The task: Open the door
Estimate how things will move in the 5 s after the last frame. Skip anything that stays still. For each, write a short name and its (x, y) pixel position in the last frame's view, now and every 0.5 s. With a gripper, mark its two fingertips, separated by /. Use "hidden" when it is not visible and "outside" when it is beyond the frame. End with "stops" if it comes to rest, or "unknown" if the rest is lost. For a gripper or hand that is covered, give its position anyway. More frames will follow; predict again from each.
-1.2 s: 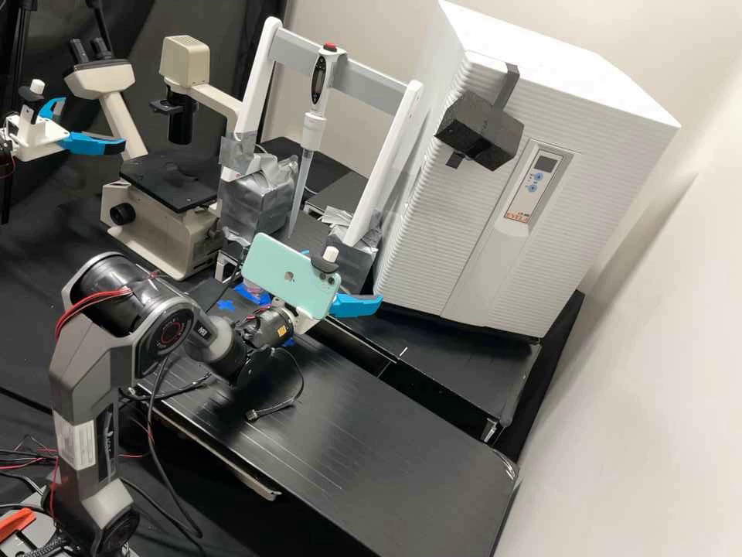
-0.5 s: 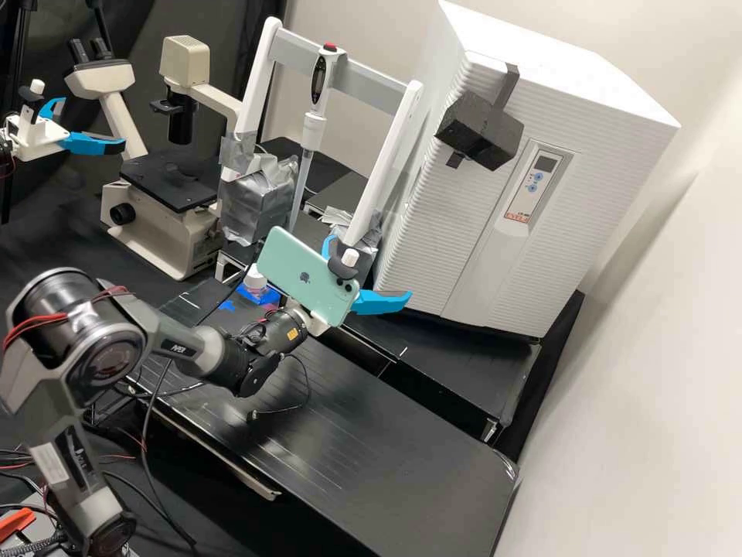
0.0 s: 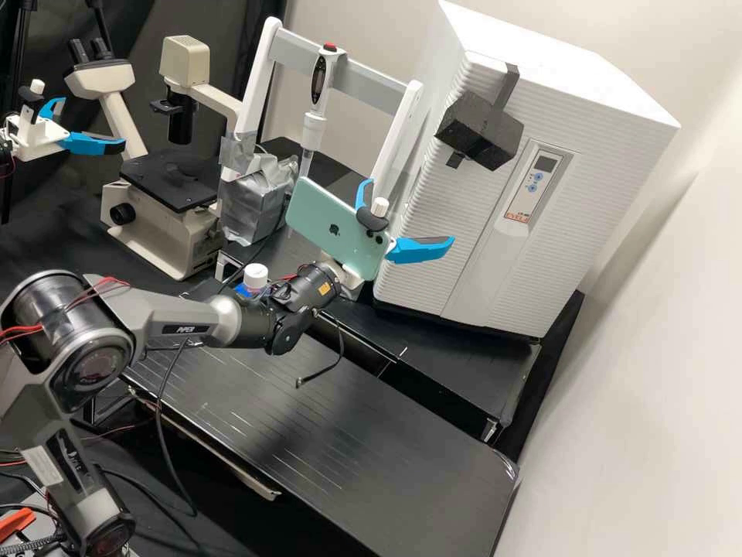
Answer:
white ribbed incubator door: (517, 200) (517, 200) (517, 200) (517, 200) (517, 200) (518, 200) (521, 205) (530, 217) (542, 231) (553, 243) (564, 255)
right gripper: (372, 180)/(453, 238) (389, 180)/(463, 233) (405, 180)/(474, 227) (412, 180)/(472, 220) (413, 181)/(463, 211) (415, 184)/(456, 206) (422, 193)/(456, 214) (437, 219)/(461, 238) (411, 227)/(439, 248) (353, 214)/(395, 241) (296, 202)/(352, 234)

